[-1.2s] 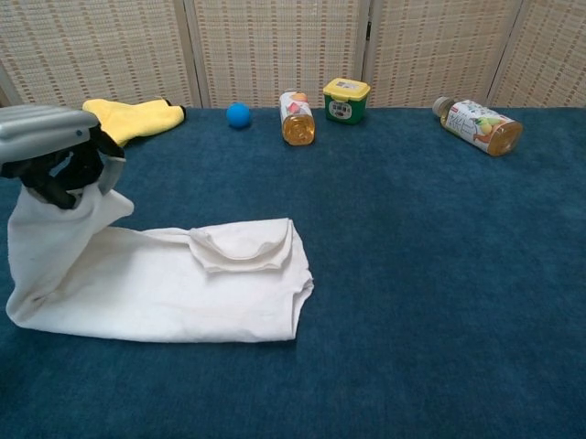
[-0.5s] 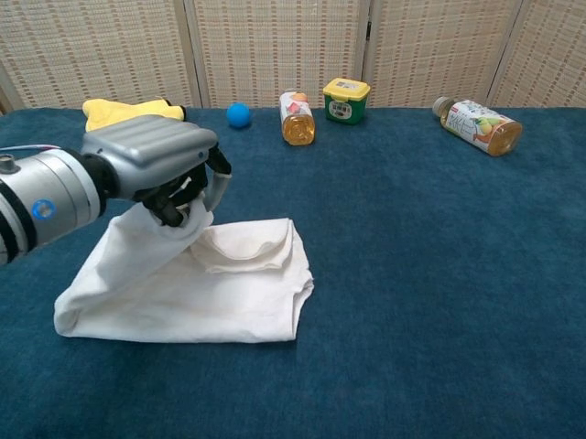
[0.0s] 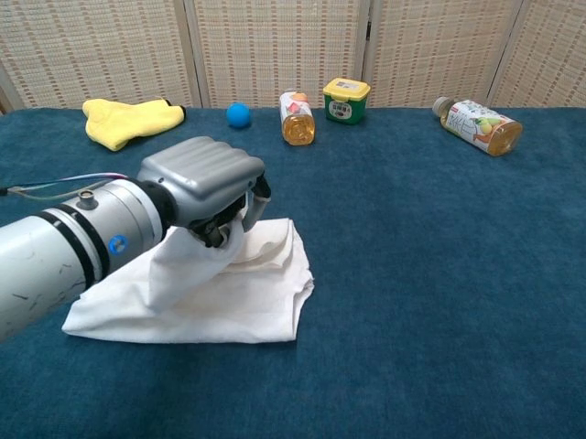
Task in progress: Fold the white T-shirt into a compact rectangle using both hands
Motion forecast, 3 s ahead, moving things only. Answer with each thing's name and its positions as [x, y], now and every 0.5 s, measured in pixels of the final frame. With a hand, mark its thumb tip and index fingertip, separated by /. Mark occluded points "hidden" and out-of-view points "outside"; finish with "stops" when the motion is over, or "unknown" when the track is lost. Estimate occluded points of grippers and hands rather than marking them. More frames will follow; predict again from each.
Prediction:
five-fingered robot hand: [227, 234]/[245, 229] [245, 255]/[279, 226] [267, 262]/[322, 191] [247, 250]/[312, 149] [241, 274]/[307, 174] [259, 312]/[326, 214] [237, 283]/[293, 177]

